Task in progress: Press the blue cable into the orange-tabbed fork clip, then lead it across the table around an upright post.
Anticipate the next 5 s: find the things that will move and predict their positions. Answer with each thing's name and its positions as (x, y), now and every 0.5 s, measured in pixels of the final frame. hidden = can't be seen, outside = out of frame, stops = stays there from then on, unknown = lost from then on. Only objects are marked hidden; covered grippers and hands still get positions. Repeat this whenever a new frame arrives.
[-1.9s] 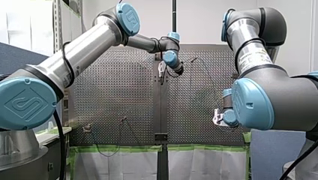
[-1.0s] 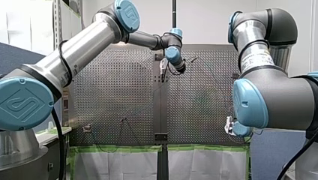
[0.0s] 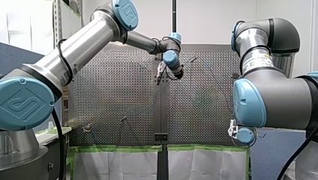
blue cable: (160, 98) (161, 103) (162, 111) (152, 130) (143, 148) (140, 156) stops
robot's left gripper: (181, 75) (178, 74) (175, 75) (174, 75) (173, 75) (173, 75) (174, 73) (173, 70) (175, 58) (181, 47) (185, 47)
robot's right gripper: (252, 133) (255, 144) (262, 162) (263, 163) (261, 157) (257, 153) (251, 146) (247, 144) stops

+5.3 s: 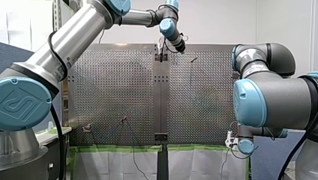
robot's left gripper: (183, 48) (181, 50) (174, 53) (180, 49) (188, 44) (188, 45) (183, 51) (181, 51) (181, 52) (179, 53) (177, 51)
robot's right gripper: (244, 145) (244, 145) (244, 145) (244, 145) (244, 145) (244, 145) (243, 145) (243, 145) (243, 144) (239, 136) (237, 131)

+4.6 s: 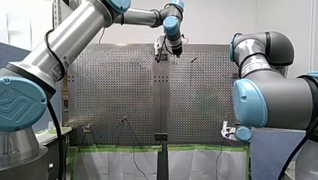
blue cable: (139, 154) (140, 152) (142, 151) (148, 148) (155, 144) (158, 141) (157, 140) (156, 137) stops
robot's right gripper: (239, 135) (236, 128) (233, 114) (229, 98) (227, 79) (226, 74) (225, 70) (224, 63) (222, 61) (220, 58) (216, 60)

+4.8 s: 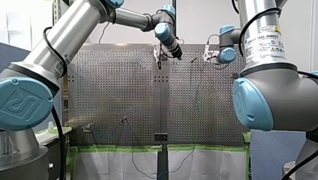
robot's left gripper: (179, 55) (180, 60) (183, 56) (189, 55) (193, 63) (192, 70) (194, 69) (196, 69) (196, 68) (195, 67) (193, 66)
robot's right gripper: (217, 59) (215, 59) (215, 59) (215, 59) (215, 59) (215, 59) (214, 59) (214, 59) (210, 54) (208, 54) (207, 55)

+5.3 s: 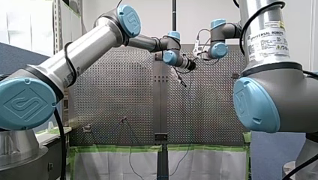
blue cable: (152, 136) (152, 136) (150, 135) (148, 134) (145, 131) (145, 128) (145, 127) (147, 126) (148, 125) (150, 124) (151, 120)
robot's left gripper: (194, 66) (194, 66) (192, 69) (188, 60) (183, 54) (181, 53) (182, 59) (181, 56) (181, 56) (181, 65) (180, 66)
robot's right gripper: (206, 55) (206, 55) (206, 55) (207, 55) (208, 50) (209, 49) (211, 49) (214, 52) (216, 57) (217, 64) (217, 73)

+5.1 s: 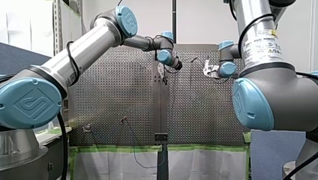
blue cable: (152, 119) (152, 117) (154, 114) (156, 111) (158, 109) (160, 108) (162, 107) (164, 106) stops
robot's left gripper: (180, 66) (178, 71) (178, 73) (175, 73) stops
robot's right gripper: (217, 74) (220, 83) (226, 91) (231, 102) (232, 110) (234, 122) (239, 135) (244, 141) (245, 144) stops

